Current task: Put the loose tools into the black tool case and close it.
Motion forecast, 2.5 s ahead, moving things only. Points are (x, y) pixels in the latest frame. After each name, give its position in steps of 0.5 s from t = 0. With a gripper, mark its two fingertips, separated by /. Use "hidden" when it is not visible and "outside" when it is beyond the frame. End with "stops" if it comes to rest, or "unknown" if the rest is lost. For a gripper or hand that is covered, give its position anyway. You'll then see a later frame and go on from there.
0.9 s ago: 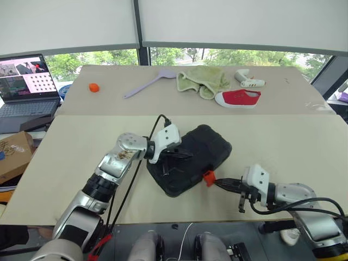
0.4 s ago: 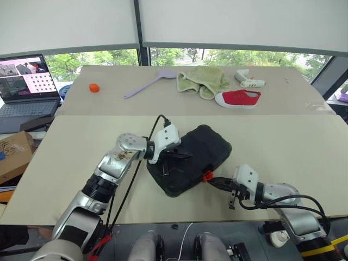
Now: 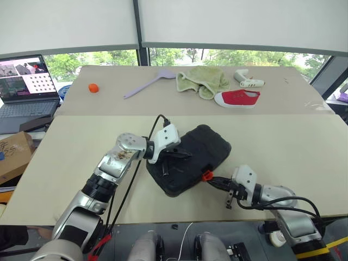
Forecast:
left gripper: (192, 156)/(192, 154) (191, 155)/(191, 153) (189, 156)/(188, 154) (184, 157)/(184, 156) (182, 156)/(182, 155) (181, 159)/(180, 153)
right gripper: (207, 181)/(207, 179) (207, 180)/(208, 178) (206, 171)/(207, 170) (210, 178)/(211, 176) (206, 179)/(207, 177) (207, 176)/(208, 171)

